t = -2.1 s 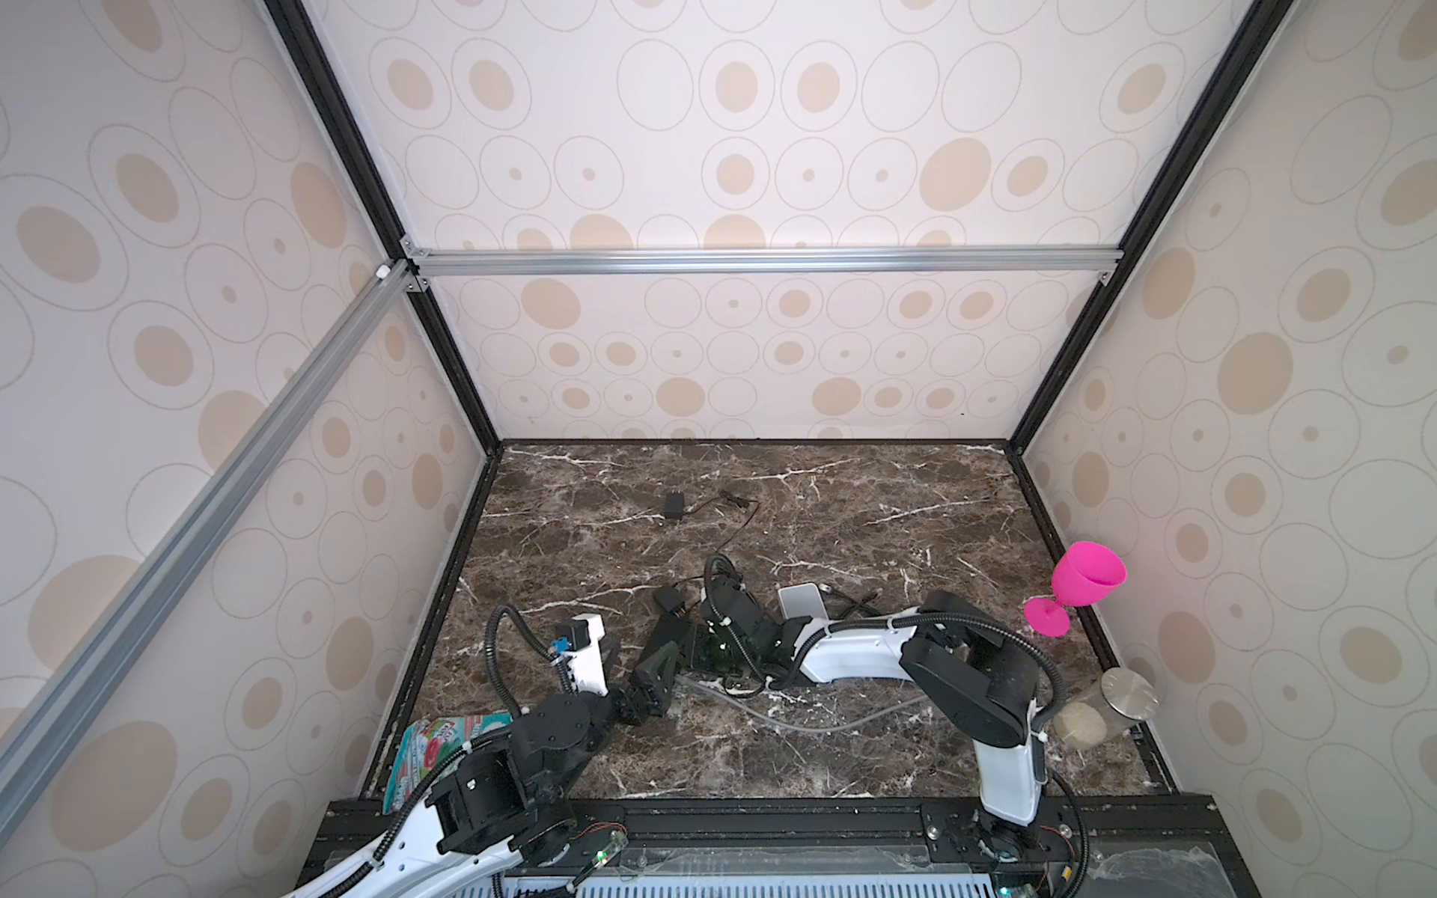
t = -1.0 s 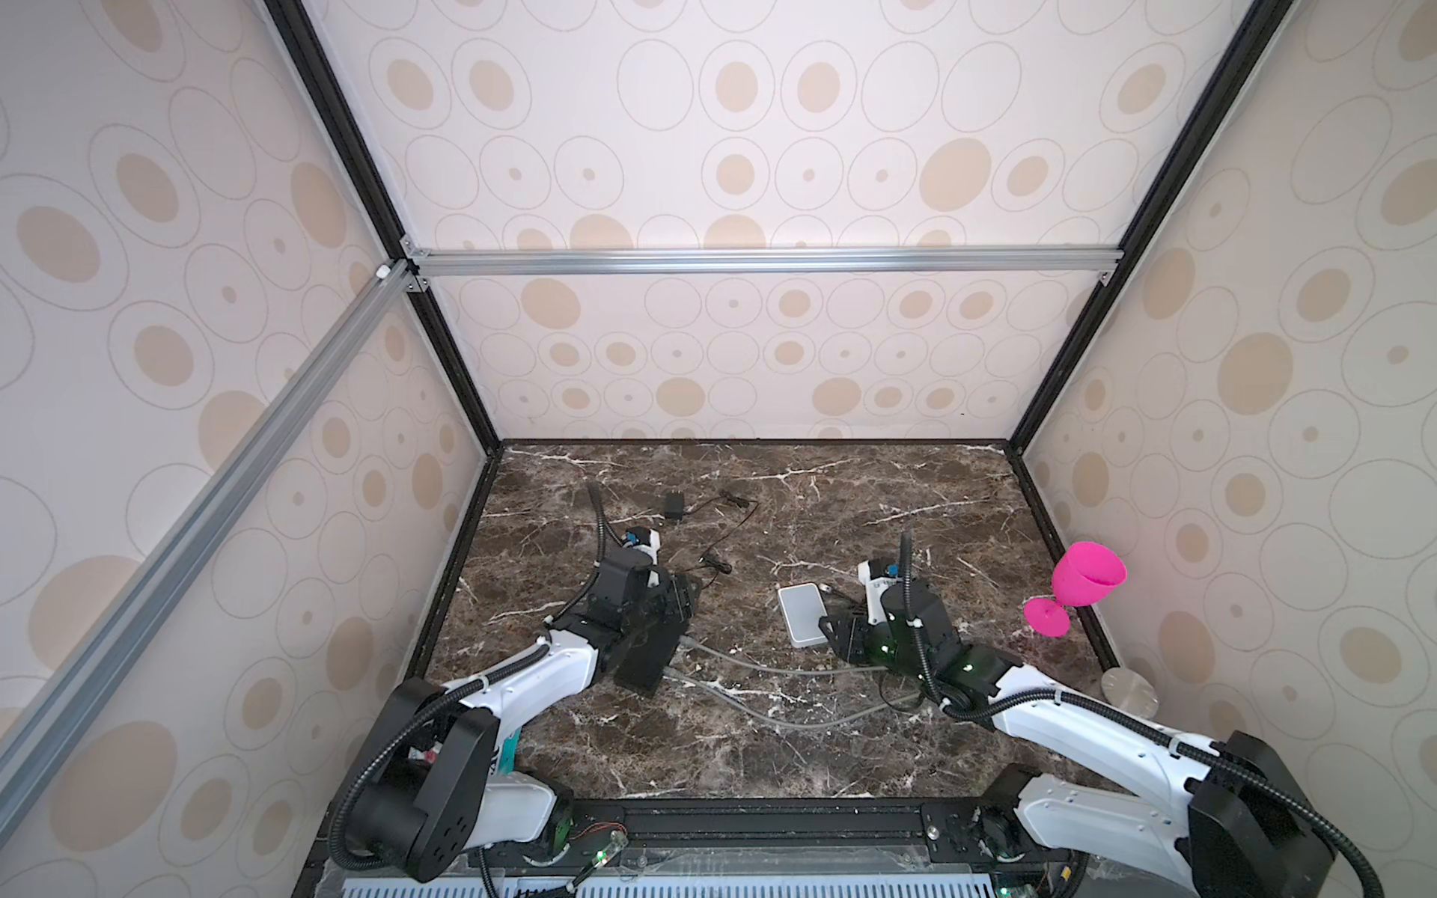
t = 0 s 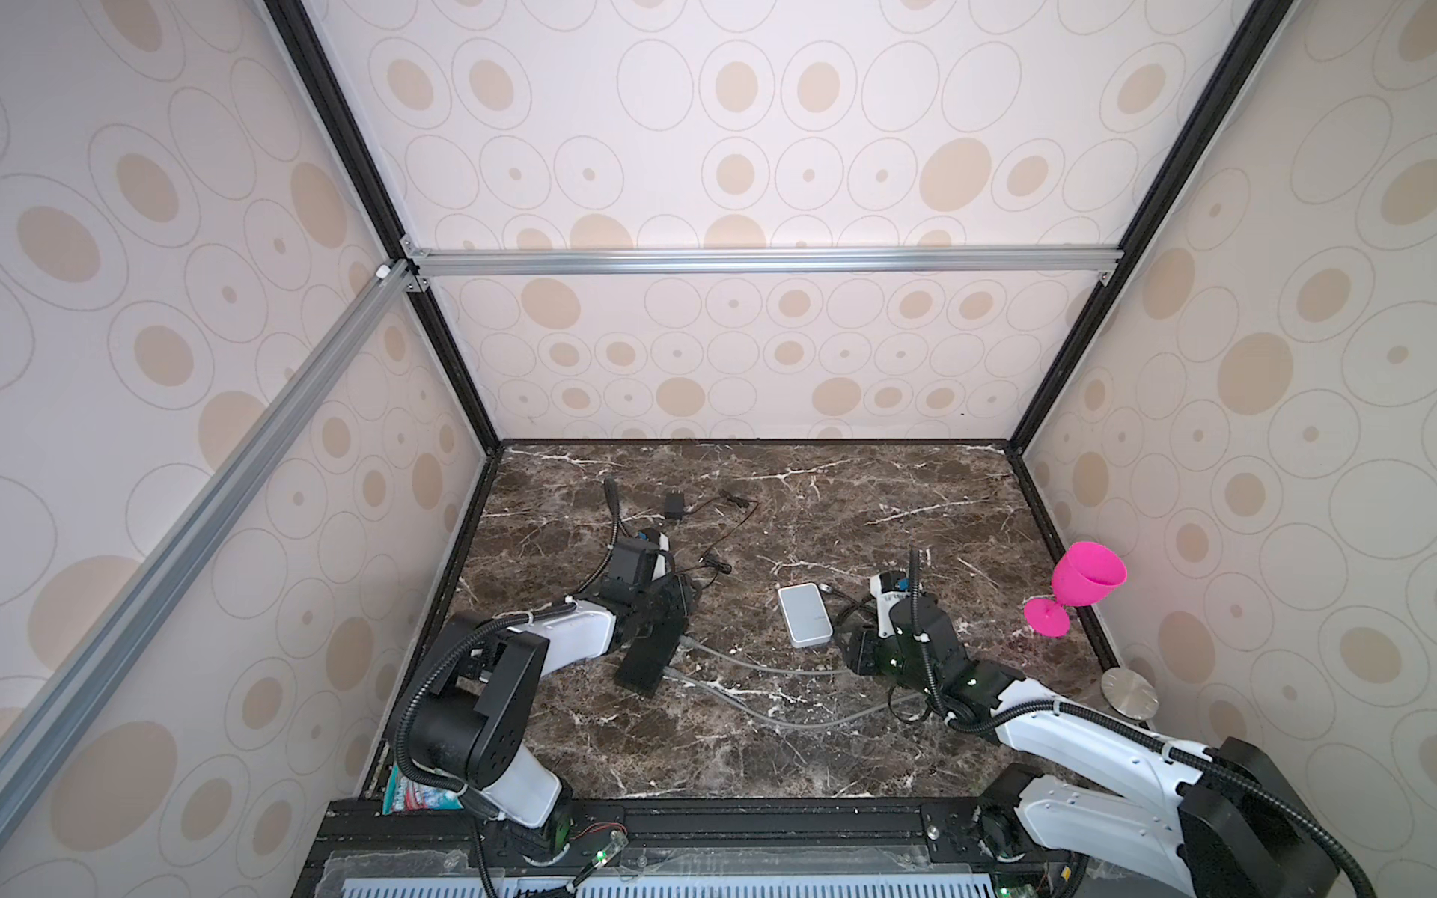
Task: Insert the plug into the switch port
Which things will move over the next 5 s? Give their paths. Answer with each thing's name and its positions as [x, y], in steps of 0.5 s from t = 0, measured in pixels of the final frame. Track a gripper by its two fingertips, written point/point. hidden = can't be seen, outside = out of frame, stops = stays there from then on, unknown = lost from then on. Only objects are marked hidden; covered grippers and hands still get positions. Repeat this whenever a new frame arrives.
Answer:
black network switch: [651, 649] [651, 649] [651, 649] [651, 649] [651, 649] [633, 642] [623, 638] stops
black power adapter: [676, 588] [631, 575] [618, 571] [617, 570] [617, 570] [617, 570] [617, 570] [617, 570] hidden hidden hidden
left gripper: [674, 577]/[680, 597] [657, 562]/[664, 584] [673, 581]/[678, 605] [684, 643]/[688, 666] [685, 656]/[689, 680] [671, 641]/[673, 666] [674, 609]/[694, 623] [693, 603]/[708, 615] [714, 586]/[721, 597] [732, 532]/[727, 557] [743, 518]/[740, 543]

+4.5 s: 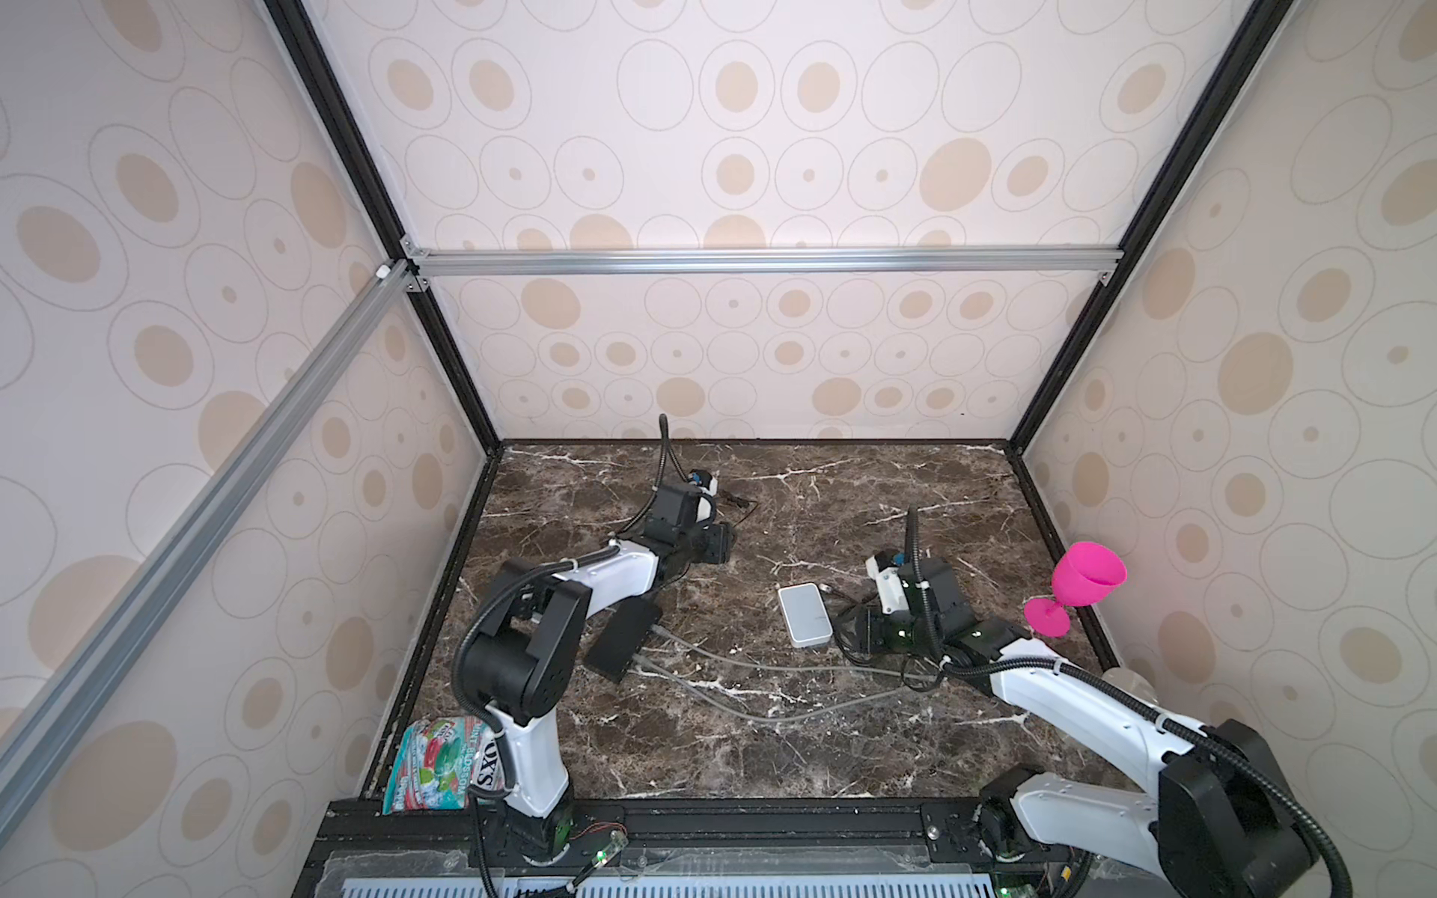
left gripper: [732, 532]/[727, 557] [743, 518]/[740, 543] [743, 514]/[741, 537] [723, 515]/[724, 535] [710, 504]/[710, 528] [712, 504]/[707, 532] [722, 511]/[715, 534] [752, 523]/[747, 538] [771, 529]/[767, 540] stops
right gripper: [849, 617]/[853, 642] [837, 615]/[843, 638] [813, 572]/[820, 592] [765, 524]/[773, 541] [728, 543]/[737, 559] [721, 540]/[730, 555] [738, 535]/[746, 551] [769, 518]/[775, 532] [786, 508]/[790, 521] stops

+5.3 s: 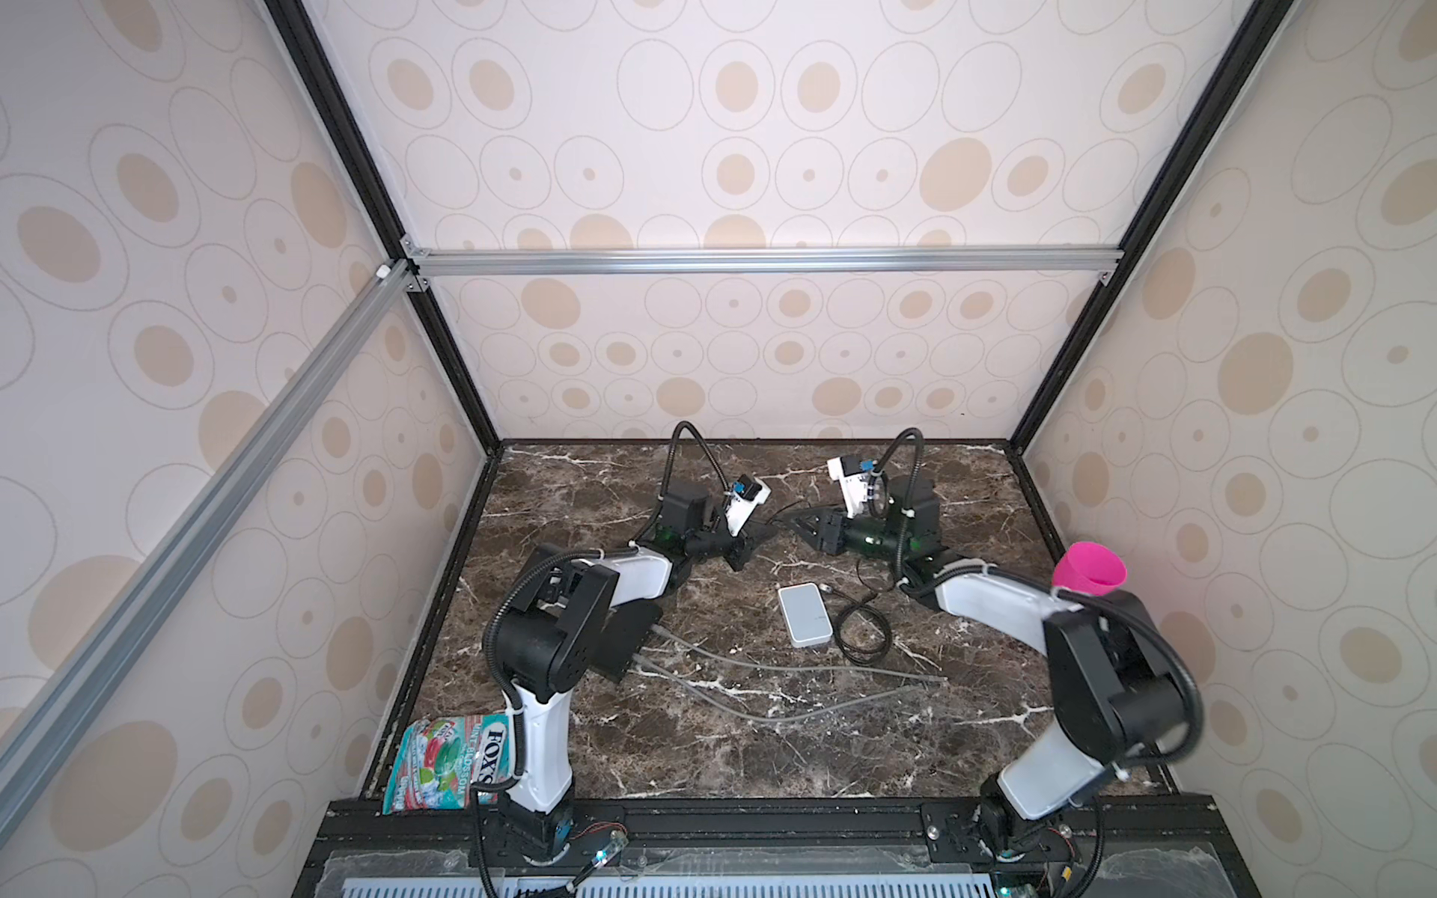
left gripper: [779, 521]/[775, 530] [795, 586]/[784, 599] [793, 595]/[782, 606] [781, 602]/[770, 613] stops
right gripper: [786, 519]/[793, 530] [844, 583]/[852, 605] [830, 644]/[838, 664] [815, 627]/[824, 645] [807, 615]/[814, 633] [804, 613]/[811, 631] [807, 620]/[814, 638] stops

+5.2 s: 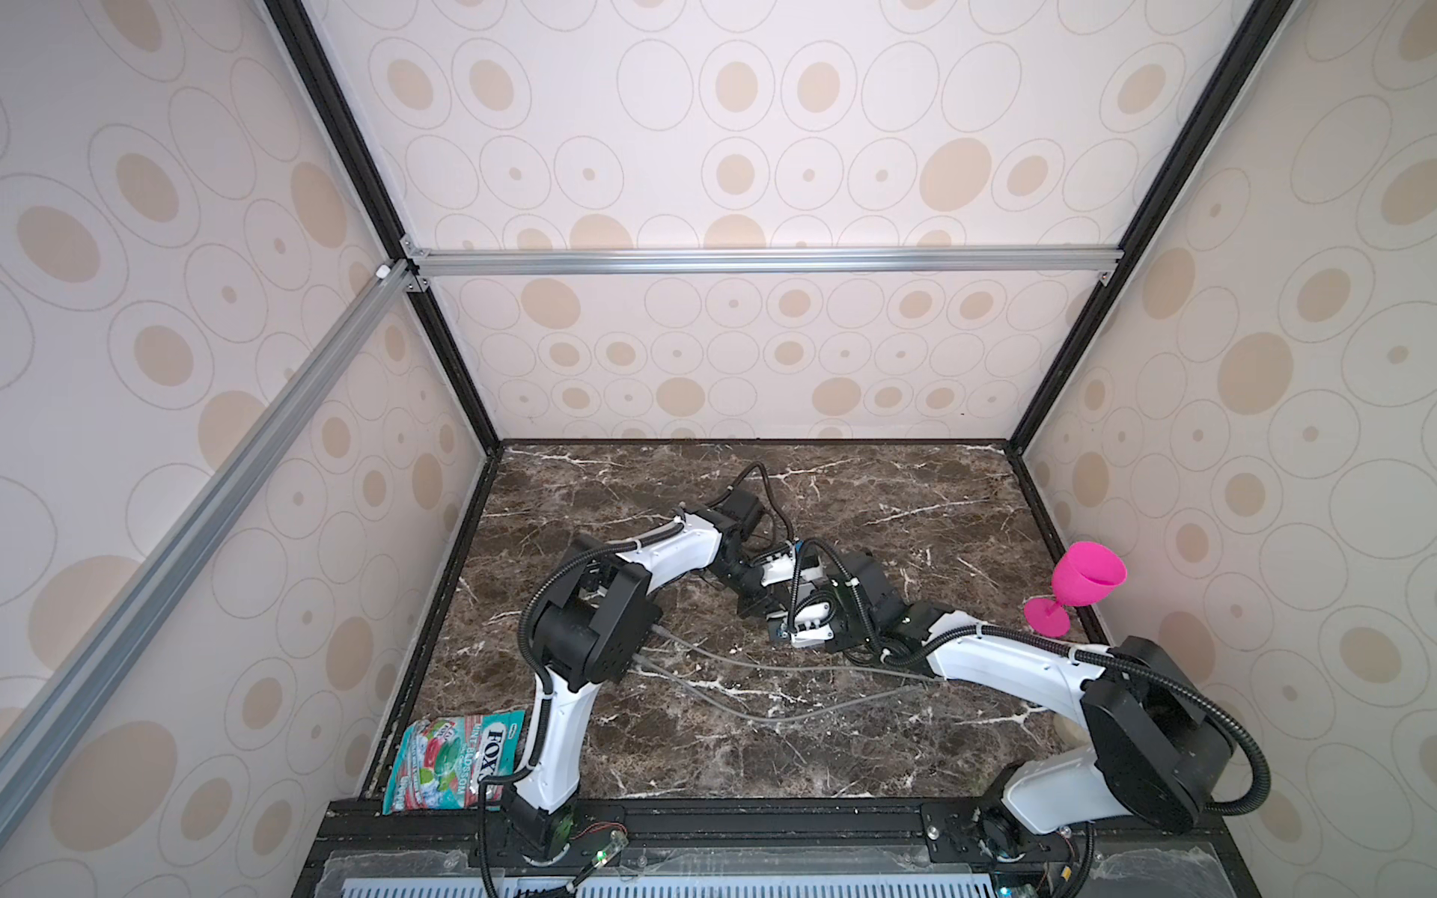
white network switch: [804, 615] [804, 615] [804, 615] [804, 615] [804, 615] [804, 615] [804, 615] [804, 615] [802, 613] [786, 608] [763, 604]
left gripper: [777, 602]/[766, 613] [777, 602]/[766, 613] [777, 602]/[766, 613] [777, 602]/[766, 613] [776, 600]/[766, 612] [774, 590]/[766, 609] [771, 581]/[766, 605] [764, 591]/[758, 616] [745, 582]/[740, 609] stops
right gripper: [808, 629]/[817, 647] [808, 629]/[817, 647] [808, 629]/[817, 647] [808, 629]/[817, 647] [811, 625]/[819, 643] [822, 606]/[831, 626] [833, 587]/[842, 609] [825, 595]/[834, 618] [814, 606]/[823, 628] [802, 604]/[811, 626] [771, 617]/[782, 639]

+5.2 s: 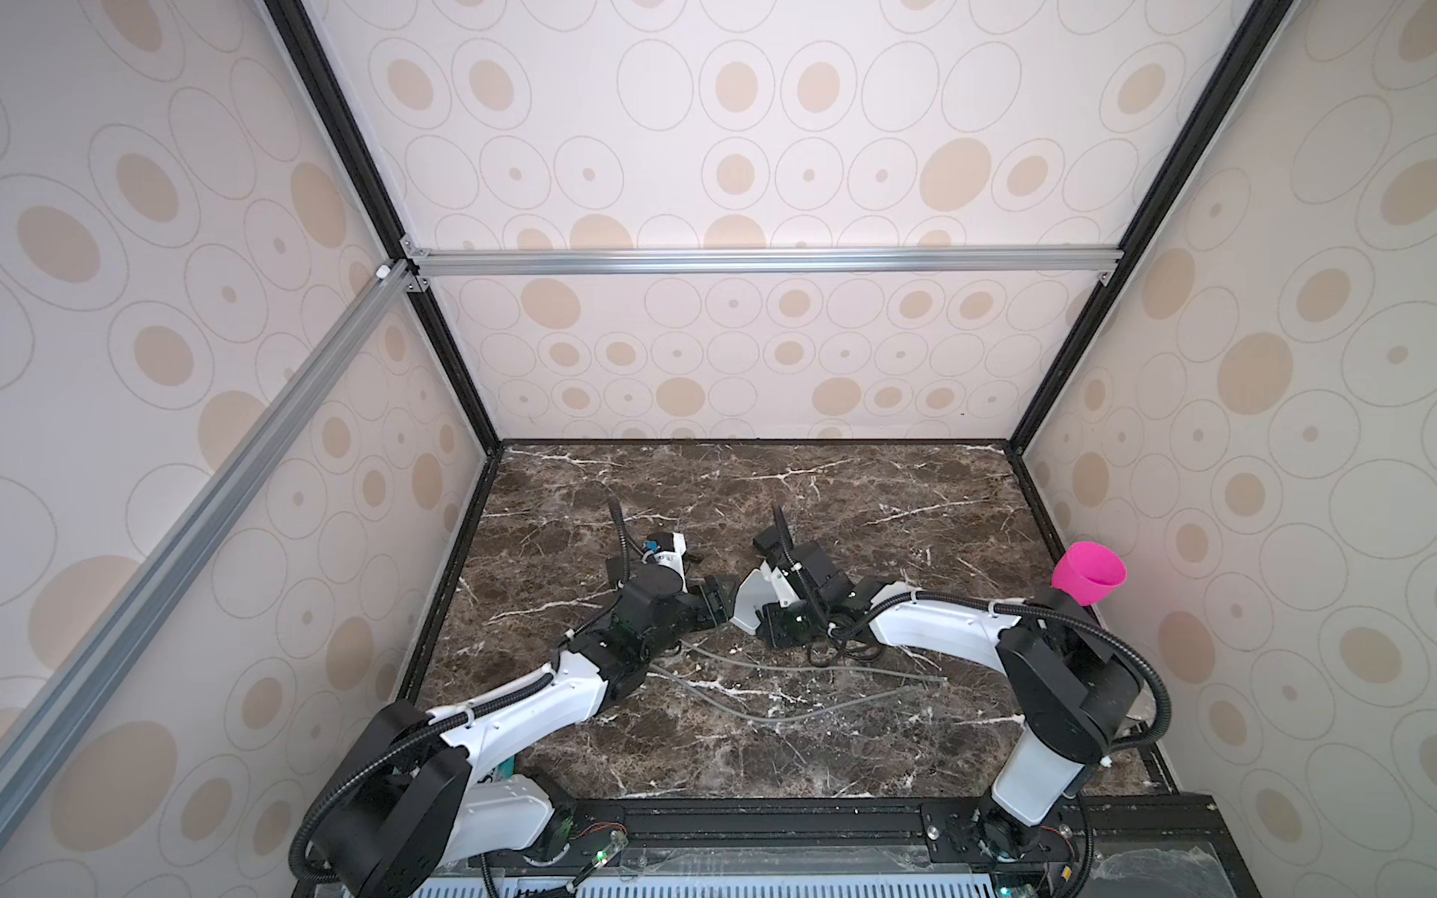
black power adapter: [768, 541] [769, 544] [780, 566] stops
left gripper: [732, 581]/[727, 613] [755, 595]/[736, 629] [732, 640]/[716, 662] stops
right gripper: [759, 622]/[770, 644] [803, 629]/[816, 650] [809, 632]/[821, 646] [801, 640]/[812, 653] stops

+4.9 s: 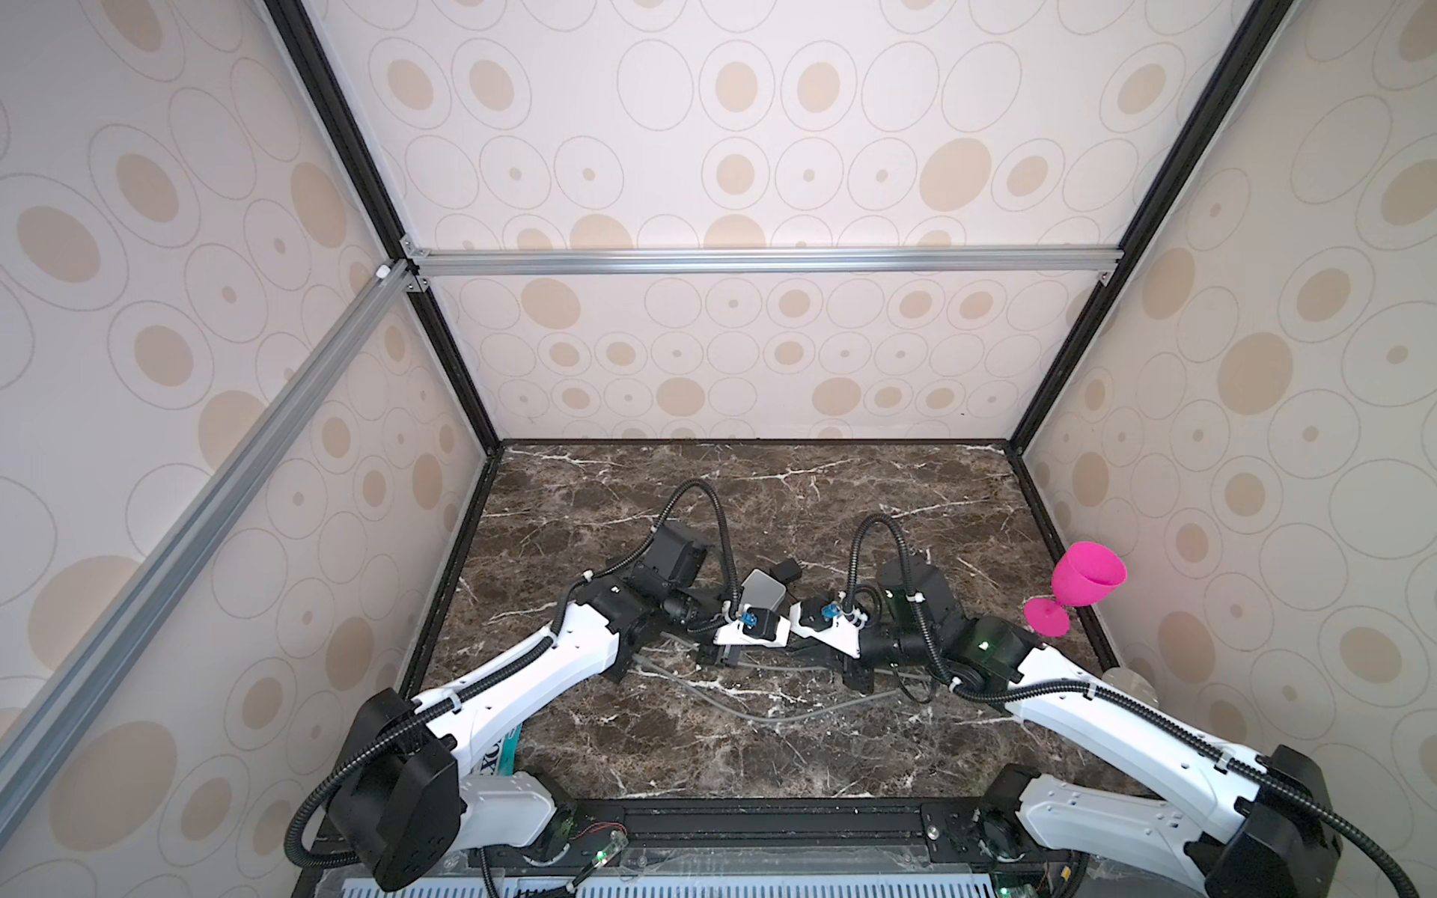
white network switch: [759, 599] [759, 601] [758, 602] [755, 603] [788, 625] [836, 649] [854, 657] [855, 659] [846, 655] [798, 630] [751, 605]
black power adapter: [784, 570] [784, 570] [784, 570] [784, 570] [798, 573] [843, 590] hidden hidden hidden hidden [871, 599]
coiled black cable: [853, 631] [853, 631] [853, 631] [853, 631] [872, 634] [914, 639] [940, 643] [949, 644] stops
left gripper: [732, 640]/[716, 662] [744, 636]/[726, 659] [758, 621]/[740, 644] [776, 598]/[758, 620] [774, 573]/[758, 592] [752, 572]/[735, 587] [786, 599]/[768, 617] [862, 636]/[844, 658] [875, 645]/[857, 667] [813, 624]/[797, 648] [752, 603]/[738, 629]
right gripper: [790, 644]/[799, 656] [809, 636]/[816, 652] [829, 635]/[837, 654] [851, 638]/[863, 658] [860, 640]/[873, 660] [864, 637]/[877, 659] [889, 620]/[900, 643] [926, 594]/[932, 619] [935, 586]/[940, 611] [929, 588]/[935, 614] [923, 590]/[929, 616]

